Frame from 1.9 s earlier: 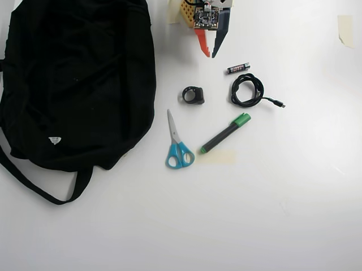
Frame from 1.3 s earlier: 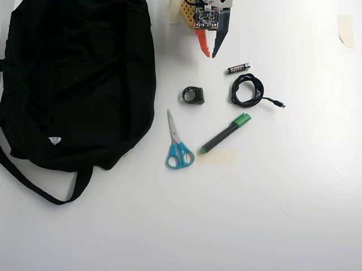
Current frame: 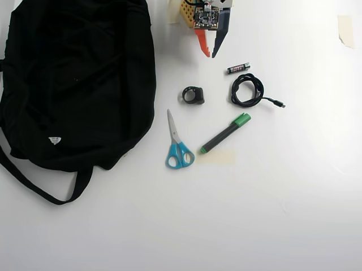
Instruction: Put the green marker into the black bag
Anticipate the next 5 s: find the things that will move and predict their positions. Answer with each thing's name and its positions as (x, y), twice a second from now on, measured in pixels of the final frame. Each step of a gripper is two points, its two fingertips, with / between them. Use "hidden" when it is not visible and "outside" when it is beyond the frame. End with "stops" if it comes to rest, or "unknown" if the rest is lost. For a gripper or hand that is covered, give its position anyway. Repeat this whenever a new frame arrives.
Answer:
gripper: (212, 61)/(212, 61) (213, 67)/(213, 67) (218, 71)/(218, 71) (221, 70)/(221, 70) (225, 73)/(225, 73) (231, 80)/(231, 80) (232, 96)/(232, 96) (238, 115)/(238, 115) (242, 129)/(242, 129) (243, 135)/(243, 135) (236, 136)/(236, 136)

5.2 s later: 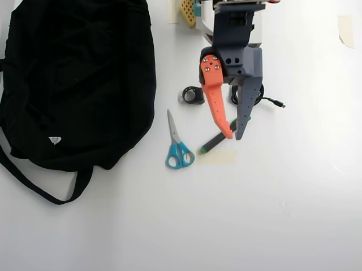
gripper: (235, 140)/(235, 140) (229, 127)/(229, 127) (227, 107)/(227, 107) (234, 92)/(234, 92) (247, 86)/(247, 86) (255, 83)/(255, 83) (252, 94)/(252, 94) (247, 107)/(244, 109) (247, 112)/(240, 117) (246, 113)/(228, 121) (251, 113)/(233, 120)

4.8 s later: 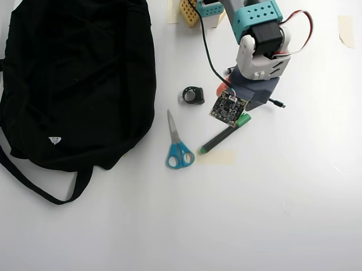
gripper: (248, 113)/(230, 120) (250, 118)/(232, 124) (247, 133)/(228, 138) (246, 132)/(229, 138) (246, 137)/(229, 142) (243, 135)/(226, 140) (243, 143)/(226, 148) (242, 141)/(225, 146) (239, 142)/(222, 146) (237, 144)/(220, 149) (235, 144)/(223, 148)

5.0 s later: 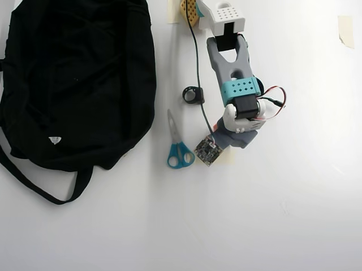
gripper: (235, 144)/(223, 148) (234, 137)/(222, 141) (233, 136)/(222, 139) (233, 134)/(222, 138) (233, 134)/(226, 136) (233, 134)/(226, 136) (233, 133)/(229, 134) (233, 133)/(230, 134) (235, 134)/(231, 135) (240, 140)/(236, 141) (242, 141)/(239, 143)

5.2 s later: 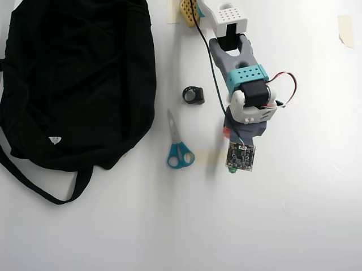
green marker: (237, 138) (229, 120) (221, 103) (198, 86) (166, 71) (124, 43) (93, 47) (90, 58) stops
gripper: (242, 141)/(239, 143) (236, 126)/(233, 129) (228, 110)/(224, 112) (211, 86)/(207, 87) (178, 78)/(174, 78) (128, 52)/(124, 50) (89, 58)/(86, 55) (112, 67)/(98, 59) (218, 99)/(203, 105) (253, 92)/(242, 99) (258, 79)/(258, 79)

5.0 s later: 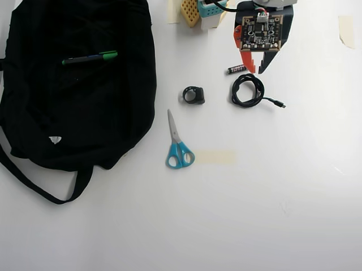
gripper: (258, 79)/(258, 79) (246, 60)/(246, 60) (238, 61)/(238, 61) (224, 60)/(224, 60) (220, 63)/(220, 64) (218, 62)/(218, 62) (217, 63)/(217, 63) (213, 64)/(213, 64) stops

